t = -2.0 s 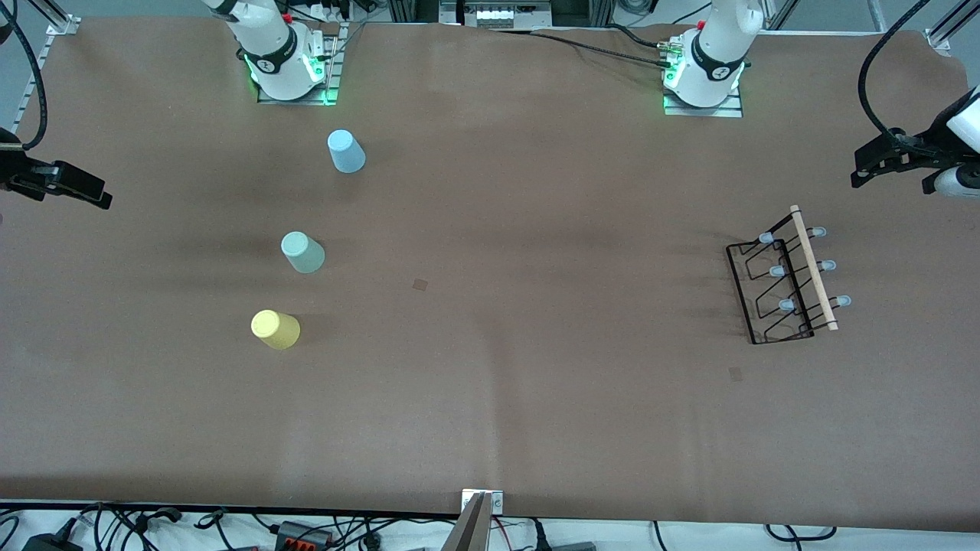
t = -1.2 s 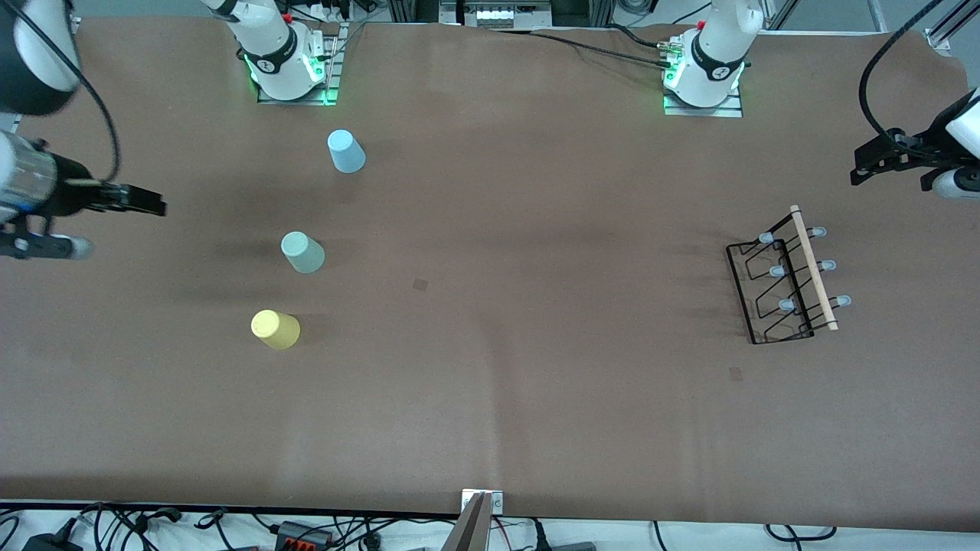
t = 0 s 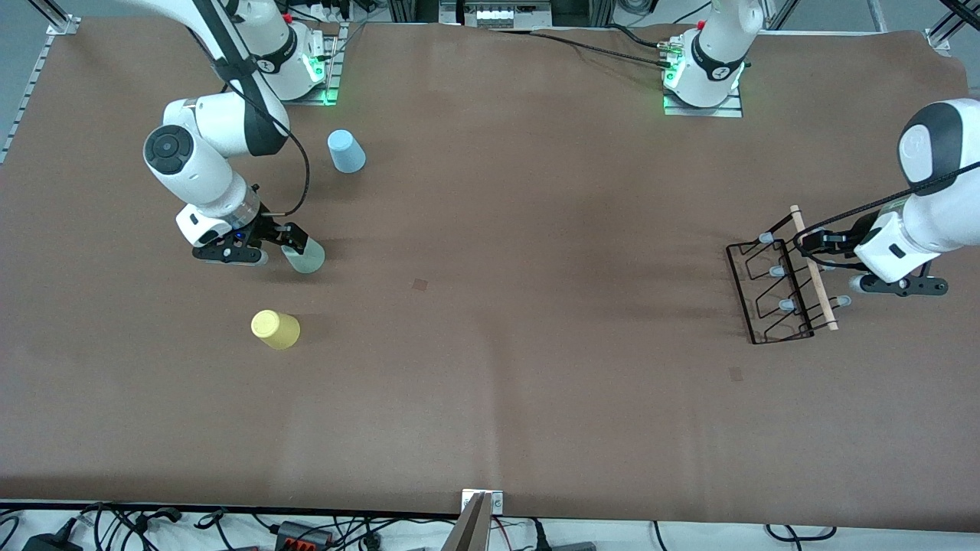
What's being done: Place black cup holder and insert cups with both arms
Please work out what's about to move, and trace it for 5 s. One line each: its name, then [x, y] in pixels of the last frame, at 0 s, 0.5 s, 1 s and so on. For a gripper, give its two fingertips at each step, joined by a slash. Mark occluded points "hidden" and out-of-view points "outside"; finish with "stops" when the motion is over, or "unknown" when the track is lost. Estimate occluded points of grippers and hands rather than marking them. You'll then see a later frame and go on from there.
black wire cup holder with wooden handle: [784, 280] [784, 280] [784, 280] [784, 285] [761, 277] [669, 261] [568, 254] [509, 248] [497, 247] stops
pale green cup: [303, 253] [303, 253] [303, 253] [303, 253] [305, 254] [299, 255] [281, 238] [280, 237] [278, 237] [325, 218] [388, 192]
robot's left gripper: [805, 252]/[845, 253] [793, 258]/[824, 259] [796, 258]/[809, 258] [802, 260]/[810, 260] [782, 250]/[791, 251] [679, 232]/[688, 233] [566, 218]/[574, 218] [508, 216]/[515, 217] [484, 215]/[497, 217] [496, 213]/[538, 216] [618, 236]/[670, 235]
robot's right gripper: [260, 249]/[300, 251] [271, 250]/[310, 253] [285, 248]/[323, 252] [283, 250]/[320, 254] [286, 252]/[317, 256] [282, 254]/[309, 257] [260, 234]/[290, 235] [260, 234]/[290, 235] [258, 235]/[288, 237] [254, 224]/[285, 227] [343, 178]/[374, 187]

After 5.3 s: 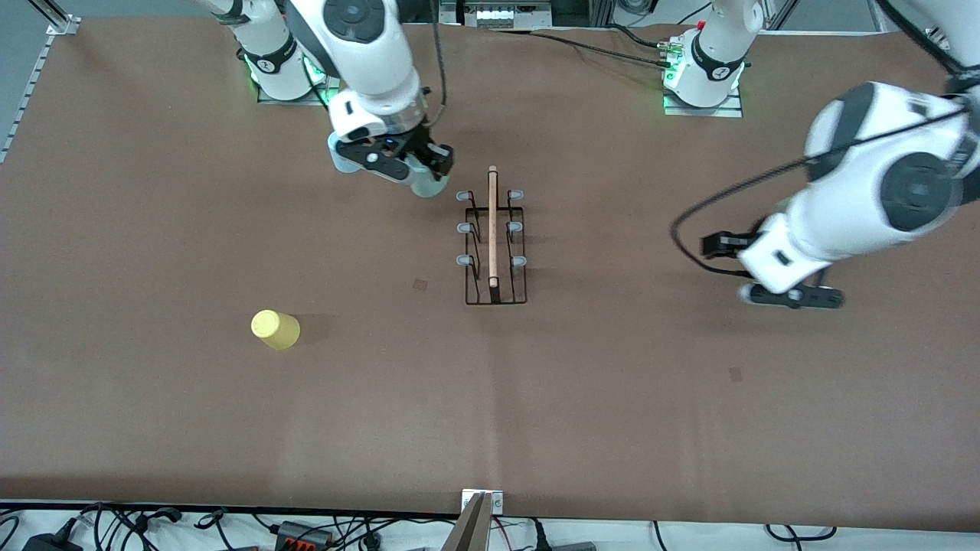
pale green cup: [424, 178] [450, 190] [461, 194] [466, 201] [467, 208] stops
yellow cup: [276, 329] [276, 329] [276, 329] [276, 329] [276, 329] [276, 329] [276, 329] [276, 329] [274, 330] [289, 316] [388, 281]
robot's left gripper: [710, 253]/[762, 256] [781, 244]/[837, 250] [835, 203]/[901, 207] [840, 187]/[905, 190] [838, 173]/[904, 176] [833, 171]/[897, 175] [834, 182]/[900, 187] stops
robot's right gripper: [409, 165]/[438, 177] [444, 183]/[471, 196] [444, 184]/[470, 197] [437, 185]/[474, 203] [309, 226]/[355, 235] [222, 290]/[268, 285] [243, 326]/[285, 320] [246, 332]/[288, 326] [255, 333]/[283, 329] [257, 320]/[289, 318] [379, 268]/[409, 276]

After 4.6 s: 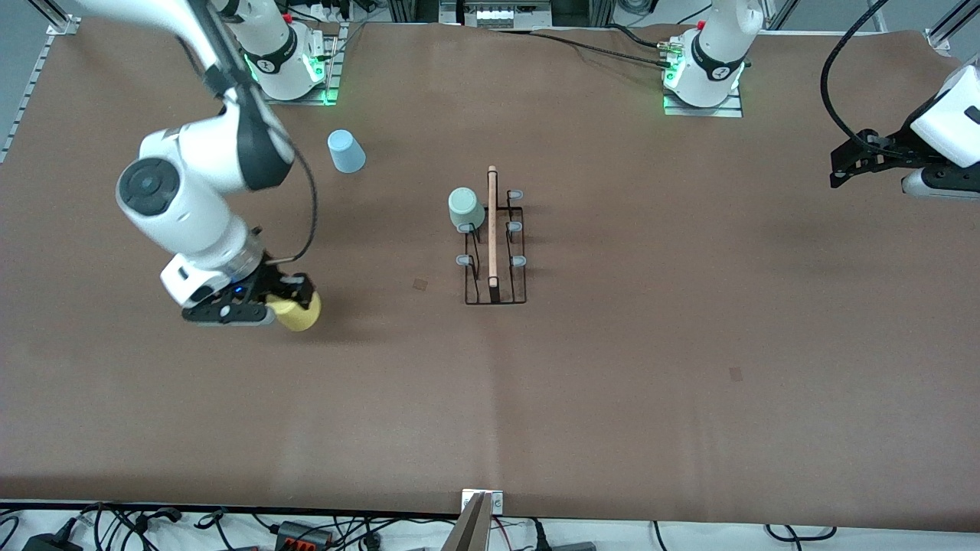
yellow cup: [296, 309] [411, 274] [454, 262] [462, 267] stops
robot's right gripper: [269, 308]/[302, 308] [397, 263]/[427, 273] [441, 252]/[469, 265] [421, 262]/[461, 280] [204, 253]/[254, 269] [22, 217]/[80, 229] [52, 195]/[111, 204] [66, 197]/[127, 205] [60, 192]/[122, 199] stops

